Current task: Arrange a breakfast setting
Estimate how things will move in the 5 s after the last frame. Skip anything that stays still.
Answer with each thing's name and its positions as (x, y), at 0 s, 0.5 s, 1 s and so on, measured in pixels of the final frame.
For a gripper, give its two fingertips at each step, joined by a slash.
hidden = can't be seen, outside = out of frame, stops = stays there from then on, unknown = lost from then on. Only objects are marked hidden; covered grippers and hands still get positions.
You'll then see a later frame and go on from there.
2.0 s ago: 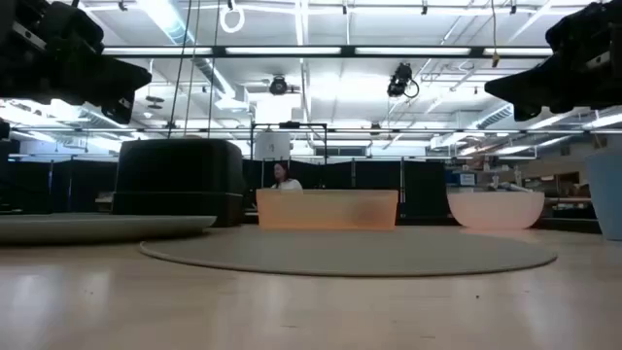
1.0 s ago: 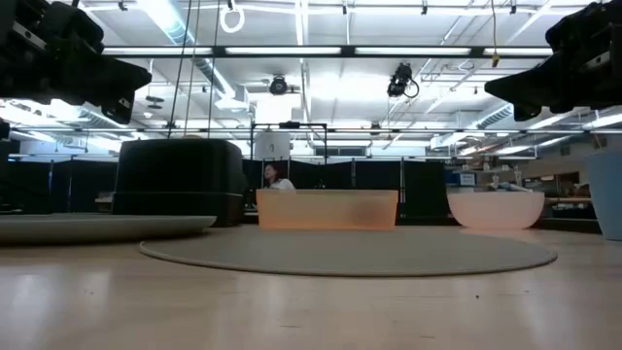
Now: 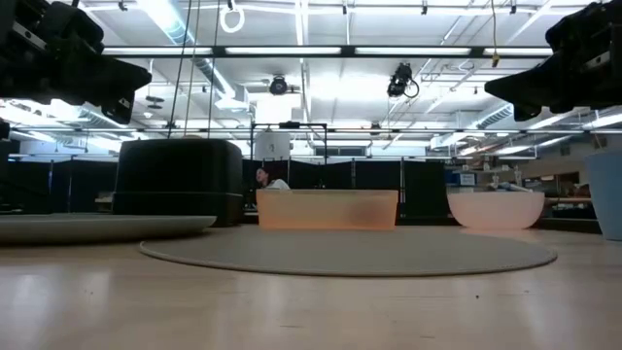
gray plate: (86, 227) (86, 227) (86, 227) (86, 227) (86, 227) (86, 227) (86, 227) (86, 227) (86, 227) (98, 227) (110, 227)
round gray placemat: (348, 250) (348, 250) (348, 250) (348, 250) (348, 250) (348, 250) (348, 250) (348, 250) (348, 250) (358, 251) (368, 252)
robot's left gripper: (152, 80)/(148, 77) (152, 80)/(148, 77) (153, 58)/(150, 55) (154, 37)/(150, 34) (166, 28)/(164, 26) (172, 8)/(172, 8) (159, 138)/(158, 137) (140, 158)/(127, 157) (85, 209)/(66, 215) (71, 237)/(44, 246) (66, 235)/(62, 236)

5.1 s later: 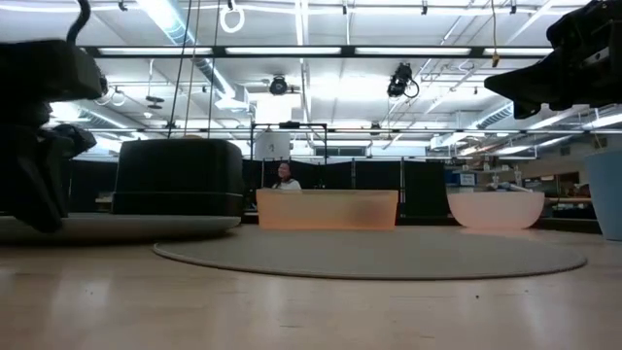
gray plate: (113, 227) (150, 167) (187, 106) (198, 90) (167, 140) (112, 148) (102, 168) (117, 255) stops
robot's left gripper: (58, 229)/(54, 230) (62, 171)/(61, 171) (110, 49)/(108, 49) outside outside outside outside outside (144, 63)/(115, 47) (330, 8)/outside (276, 43)/(273, 34)
robot's right gripper: (483, 86)/(482, 86) (483, 86)/(483, 86) (483, 86)/(482, 86) (483, 86)/(483, 86) (483, 86)/(483, 86) (483, 86)/(483, 86) (483, 86)/(483, 86) (483, 86)/(482, 86) (483, 86)/(483, 86) (483, 86)/(483, 86) (477, 64)/(477, 64)

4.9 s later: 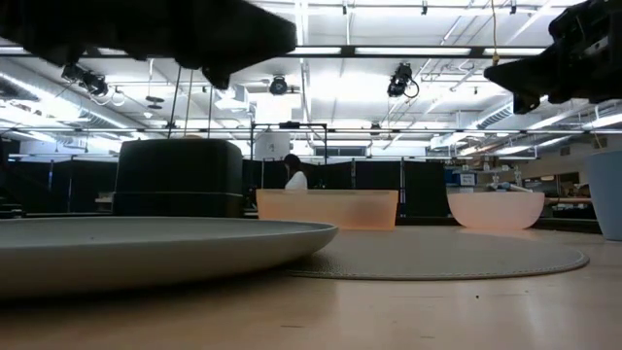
pink bowl: (496, 210) (496, 210) (496, 210) (496, 210) (496, 208) (493, 187) (430, 131) (384, 158) (372, 192) (371, 202) (371, 203)
robot's left gripper: (293, 41)/(291, 30) (245, 43)/(241, 36) (240, 64)/(235, 56) (229, 63)/(222, 55) (227, 61)/(219, 53) (217, 53)/(207, 43) (216, 56)/(205, 47) (208, 49)/(197, 40) (194, 28)/(179, 17) (194, 29)/(179, 17) (185, 24)/(168, 12)
robot's right gripper: (482, 74)/(482, 74) (450, 90)/(450, 90) (460, 158)/(471, 157) (459, 196)/(475, 191) (464, 205)/(472, 203) (462, 188)/(463, 187) (415, 121)/(415, 121) (420, 143)/(418, 143) (422, 188)/(419, 188) (409, 177)/(396, 176) (318, 80)/(331, 80)

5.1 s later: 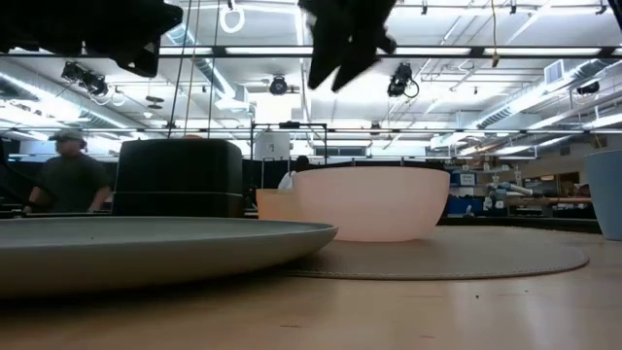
red-yellow apple: hidden hidden hidden hidden hidden hidden (354, 177) (290, 70) hidden hidden hidden
robot's left gripper: (179, 16)/(160, 2) (173, 3)/outside (171, 5)/outside (165, 0)/outside outside outside outside (187, 23)/(175, 12) (256, 33)/(251, 19) outside outside
robot's right gripper: (316, 91)/(338, 94) (336, 140)/(364, 138) (342, 194)/(372, 190) (347, 204)/(378, 200) (340, 209)/(370, 206) (338, 212)/(367, 210) (330, 177)/(354, 179) (262, 51)/(285, 68) outside outside outside

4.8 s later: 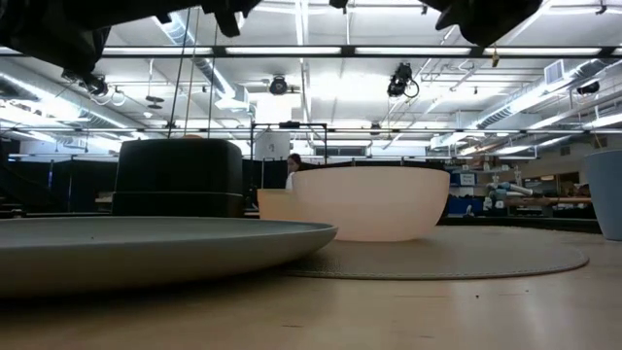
red-yellow apple: hidden hidden hidden hidden (269, 0) (258, 40) (241, 119) (253, 170) (253, 191) stops
robot's left gripper: outside outside outside outside outside (234, 27)/(235, 26) (211, 112)/(211, 113) (229, 166)/(228, 167) (226, 164)/(225, 164) (228, 169)/(227, 169) (231, 173)/(231, 173)
robot's right gripper: outside outside outside outside outside outside (391, 20)/(370, 17) (379, 85)/(357, 69) (362, 98)/(344, 81) (355, 106)/(338, 88) (354, 103)/(337, 85)

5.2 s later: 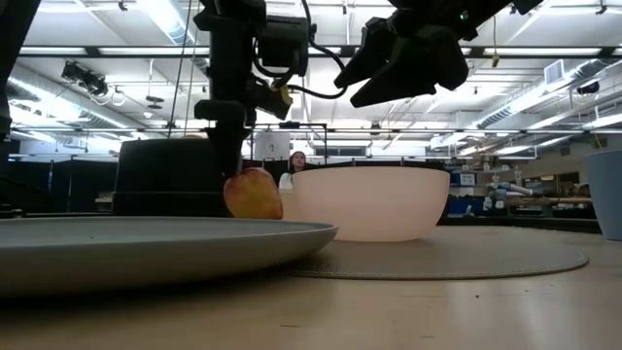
red-yellow apple: (253, 196) (254, 196) (267, 197) stops
brown bagel: (191, 157) (191, 157) (191, 157) (191, 157) (191, 157) (191, 157) (191, 157) (191, 157) (181, 138) (190, 75) (193, 21)
robot's left gripper: (231, 176)/(231, 177) (241, 173)/(239, 175) (265, 170)/(264, 172) (272, 152)/(270, 153) (224, 103)/(224, 104) (204, 117)/(198, 119) (200, 139)/(195, 139) (193, 146)/(189, 146) (181, 127)/(180, 127) (185, 56)/(184, 56) outside
robot's right gripper: (354, 103)/(338, 85) (354, 103)/(337, 85) (354, 102)/(338, 87) (353, 102)/(338, 86) (360, 96)/(341, 81) (360, 98)/(343, 88) (360, 95)/(344, 91) (360, 92)/(343, 90) (360, 92)/(343, 90) (352, 88)/(339, 87) (334, 44)/(328, 47)

